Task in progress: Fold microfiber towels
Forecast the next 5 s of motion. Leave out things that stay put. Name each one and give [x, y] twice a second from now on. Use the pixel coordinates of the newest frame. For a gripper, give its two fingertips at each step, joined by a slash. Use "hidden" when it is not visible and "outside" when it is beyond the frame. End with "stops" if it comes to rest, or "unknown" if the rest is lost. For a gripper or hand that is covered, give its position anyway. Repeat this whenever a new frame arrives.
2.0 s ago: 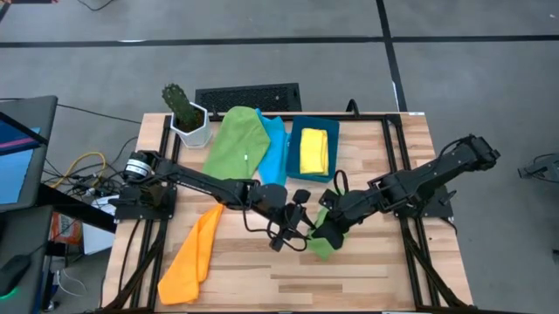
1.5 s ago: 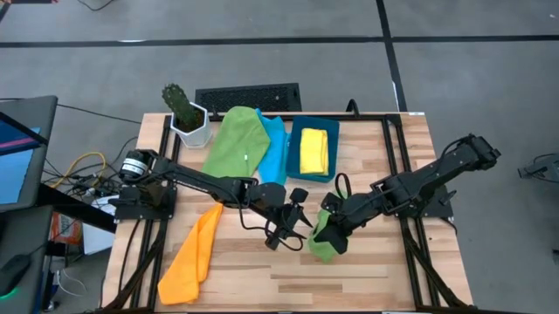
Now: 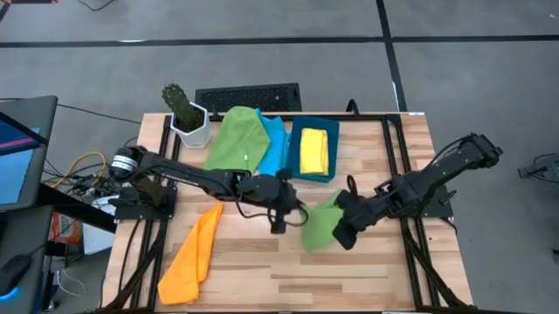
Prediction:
green microfiber towel: [322, 222] [319, 219] [318, 218] [312, 218] [306, 219] [300, 219] [299, 187] [300, 161] [287, 208] [285, 181] [278, 193]
robot's left gripper: [306, 207]/[306, 207] [294, 194]/[294, 194] [289, 196]/[289, 196] [288, 196]/[288, 196] [288, 199]/[288, 199] [269, 204]/[269, 204] [257, 165]/[257, 165] [250, 149]/[251, 149] [245, 192]/[245, 192] [242, 149]/[242, 149] [242, 169]/[242, 169]
robot's right gripper: [333, 233]/[335, 230] [310, 249]/[313, 244] [299, 259]/[302, 252] [297, 253]/[301, 245] [305, 250]/[305, 249] [322, 234]/[322, 234] [344, 157]/[344, 157] [354, 147]/[354, 147] [335, 184]/[335, 184] [336, 150]/[336, 150] [329, 183]/[329, 183]

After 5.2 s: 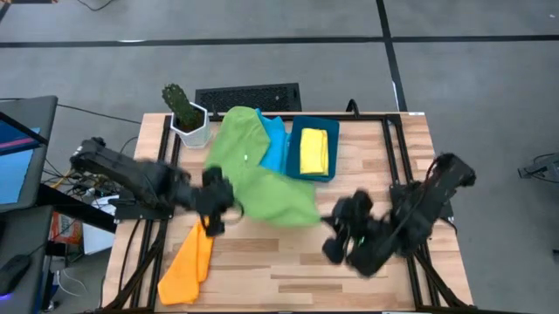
green microfiber towel: [275, 198] [276, 235] [275, 242] [274, 242] [274, 242] [274, 242] [274, 241] [274, 241] stops
robot's left gripper: [238, 206]/[238, 206] [220, 251]/[220, 252] [233, 235]/[233, 236] [241, 216]/[241, 216] [239, 233]/[239, 233] [240, 226]/[240, 227] [243, 231]/[243, 231] [245, 221]/[245, 222] [248, 215]/[248, 215] [249, 208]/[249, 208] [250, 207]/[250, 207]
robot's right gripper: [322, 218]/[322, 218] [307, 284]/[307, 284] [321, 256]/[321, 256] [326, 246]/[326, 246] [326, 269]/[326, 269] [323, 263]/[323, 263] [323, 261]/[324, 261] [318, 252]/[320, 250] [317, 242]/[319, 240] [316, 242]/[321, 237] [317, 239]/[322, 234]

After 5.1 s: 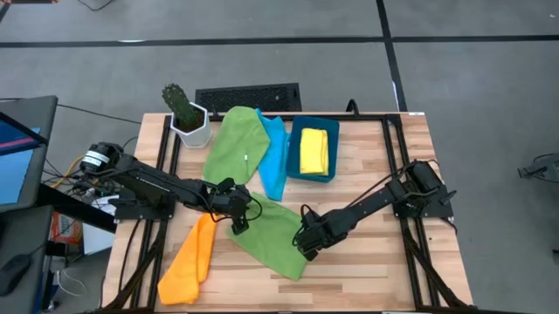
robot's left gripper: [250, 207]/[250, 207] [249, 208]/[249, 208] [250, 205]/[250, 205] [251, 201]/[251, 201] [251, 201]/[251, 202] [251, 200]/[252, 203] [253, 204]/[255, 210] [253, 224]/[253, 225] stops
robot's right gripper: [316, 240]/[321, 235] [319, 240]/[319, 240] [323, 235]/[324, 234] [319, 231]/[320, 230] [322, 229]/[323, 228] [322, 230]/[324, 228] [319, 227]/[323, 222] [291, 268]/[292, 267] [298, 270]/[298, 269] [300, 277]/[301, 276] [300, 269]/[300, 268]

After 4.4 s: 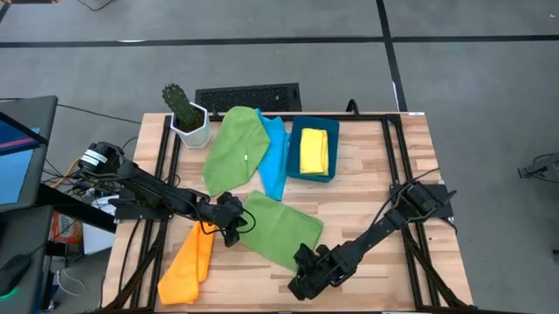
robot's left gripper: [247, 223]/[247, 223] [248, 224]/[248, 224] [247, 230]/[247, 230] [247, 233]/[247, 233] [252, 240]/[252, 240] [240, 239]/[240, 239] [235, 244]/[235, 244] [235, 252]/[235, 252] [243, 248]/[243, 248] [250, 222]/[250, 222] [253, 210]/[253, 210]
robot's right gripper: [299, 273]/[300, 272] [300, 271]/[301, 270] [305, 271]/[306, 270] [306, 268]/[307, 267] [304, 266]/[305, 265] [311, 272]/[311, 271] [311, 272]/[312, 271] [318, 266]/[319, 265] [312, 225]/[313, 224] [316, 225]/[317, 224] [317, 225]/[318, 225]

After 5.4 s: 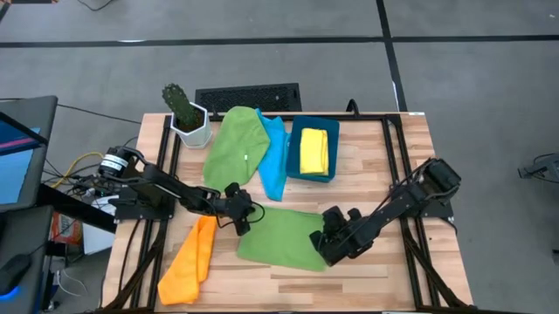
robot's left gripper: [254, 210]/[254, 210] [255, 210]/[255, 210] [250, 219]/[250, 219] [251, 250]/[251, 250] [277, 265]/[277, 265] [294, 266]/[294, 266] [295, 258]/[295, 258] [290, 262]/[290, 262] [288, 265]/[288, 265] stops
robot's right gripper: [326, 223]/[327, 222] [323, 215]/[324, 215] [323, 216]/[324, 216] [314, 252]/[315, 251] [314, 270]/[315, 270] [323, 272]/[324, 271] [322, 269]/[323, 262] [320, 271]/[321, 262] [323, 269]/[323, 263] [312, 263]/[312, 262] [292, 257]/[292, 256]

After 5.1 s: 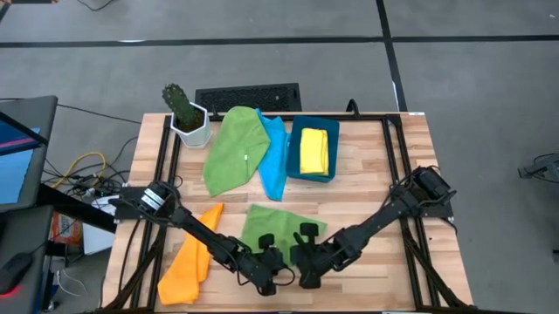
robot's left gripper: [287, 267]/[287, 267] [294, 253]/[294, 253] [300, 238]/[300, 238] [303, 230]/[303, 230] [303, 219]/[303, 219] [299, 216]/[299, 216] [277, 239]/[277, 239] [271, 243]/[271, 243] stops
robot's right gripper: [294, 256]/[294, 255] [304, 263]/[304, 261] [304, 262]/[304, 261] [305, 261]/[305, 260] [305, 261]/[305, 260] [304, 259]/[304, 258] [297, 258]/[297, 257] [285, 254]/[285, 253] [281, 259]/[281, 258] [280, 257]/[280, 256] [278, 256]/[277, 251]

